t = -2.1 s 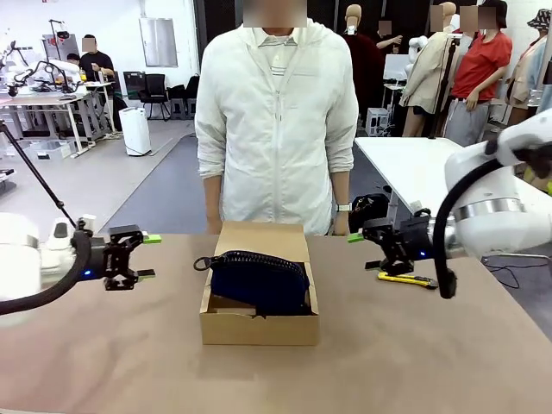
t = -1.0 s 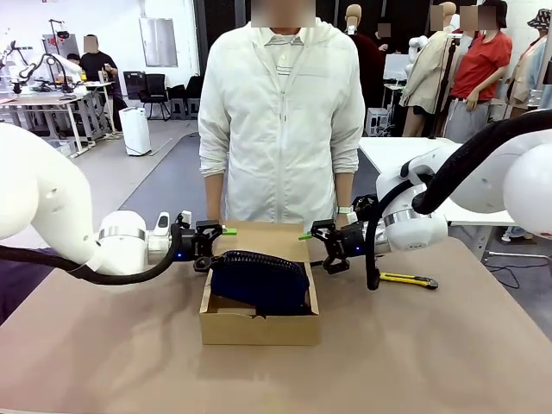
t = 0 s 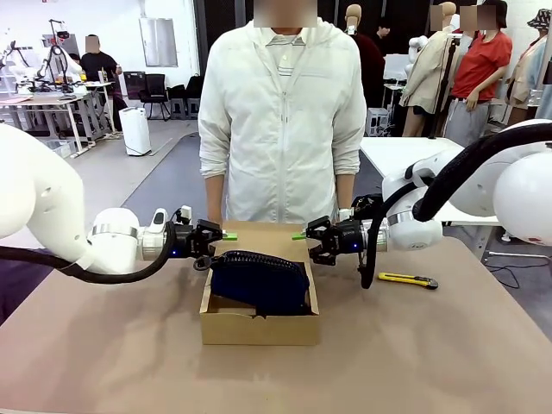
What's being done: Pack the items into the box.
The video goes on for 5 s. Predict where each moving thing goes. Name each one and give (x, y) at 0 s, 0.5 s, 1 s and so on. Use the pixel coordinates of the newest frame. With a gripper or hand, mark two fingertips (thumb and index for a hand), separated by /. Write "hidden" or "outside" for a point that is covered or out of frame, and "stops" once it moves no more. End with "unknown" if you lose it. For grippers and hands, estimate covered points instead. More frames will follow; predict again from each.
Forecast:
brown cardboard box with hinged lid: (260, 287) (260, 280) (260, 271) (260, 268) (260, 268) (261, 281) (264, 295) (263, 302) (263, 308) stops
navy zippered pouch: (259, 284) (259, 284) (259, 284) (259, 284) (259, 284) (259, 290) (260, 298) (260, 303) stops
robot's left gripper: (238, 238)/(237, 251) (237, 229)/(237, 240) (233, 223)/(234, 233) (234, 224)/(236, 234) (235, 224)/(236, 233) (231, 238)/(235, 240) (226, 253)/(231, 251) (219, 270)/(230, 264) (200, 274)/(215, 263) (158, 246)/(169, 233) (226, 255)/(231, 239)
robot's right gripper: (296, 253)/(293, 237) (294, 245)/(292, 230) (302, 233)/(300, 220) (301, 234)/(300, 221) (300, 234)/(300, 221) (301, 242)/(304, 235) (299, 261)/(304, 260) (298, 265)/(307, 265) (311, 263)/(325, 264) (330, 239)/(341, 238) (284, 246)/(289, 248)

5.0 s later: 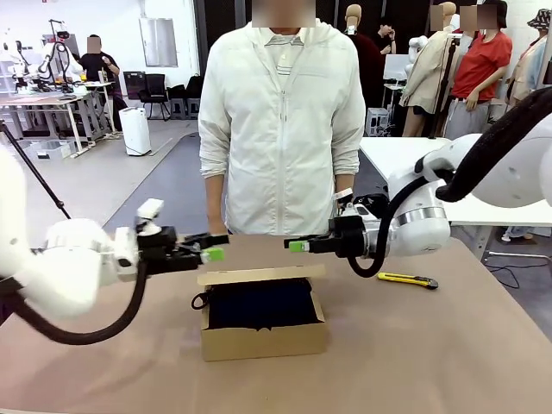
robot's left gripper: (226, 255)/(231, 239) (235, 291)/(244, 274) (229, 306)/(239, 289) (226, 302)/(236, 285) (224, 297)/(233, 280) (225, 296)/(234, 281) (225, 297)/(233, 281) (225, 296)/(233, 281) (226, 303)/(235, 283) (225, 323)/(237, 294) (222, 320)/(235, 292)
robot's right gripper: (284, 246)/(289, 248) (287, 273)/(294, 280) (288, 275)/(293, 282) (289, 276)/(294, 285) (289, 276)/(294, 285) (289, 276)/(294, 285) (289, 274)/(294, 283) (288, 270)/(293, 282) (285, 272)/(295, 294) (286, 289)/(298, 314) (286, 288)/(297, 313)

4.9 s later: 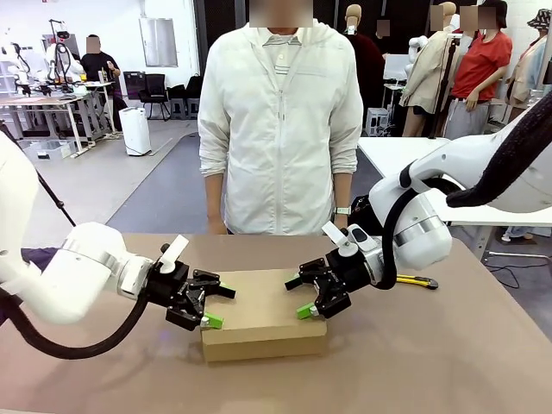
hand on the left: (227, 249)/(222, 260) (230, 248)/(225, 260) (235, 245)/(229, 257) (231, 229)/(226, 241) (220, 281)/(202, 294) (221, 306)/(207, 316) (222, 312)/(213, 320) (221, 310)/(214, 321) (221, 317)/(218, 323) (239, 304)/(235, 317) (234, 285)/(229, 297)
hand on the right: (329, 248)/(335, 260) (328, 248)/(333, 260) (326, 247)/(331, 259) (322, 236)/(321, 249) (318, 283)/(324, 303) (314, 304)/(319, 317) (312, 309)/(317, 319) (310, 311)/(318, 321) (309, 314)/(317, 322) (283, 292)/(295, 313) (296, 277)/(306, 295)
robot's left gripper: (223, 323)/(236, 295) (200, 277)/(213, 250) (119, 269)/(138, 270) (51, 247)/(68, 263) (72, 255)/(87, 270) stops
robot's right gripper: (286, 289)/(297, 315) (295, 265)/(308, 284) (391, 247)/(405, 235) (484, 282)/(495, 255) (473, 275)/(484, 248) stops

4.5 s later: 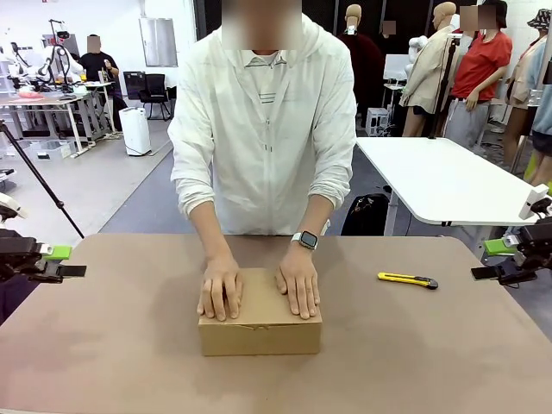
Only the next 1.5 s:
hand on the left: (239, 304)/(235, 317) (234, 285)/(229, 297) (229, 266)/(223, 277) (223, 247)/(217, 258)
hand on the right: (283, 292)/(295, 313) (296, 277)/(306, 295) (309, 262)/(317, 277) (323, 247)/(328, 259)

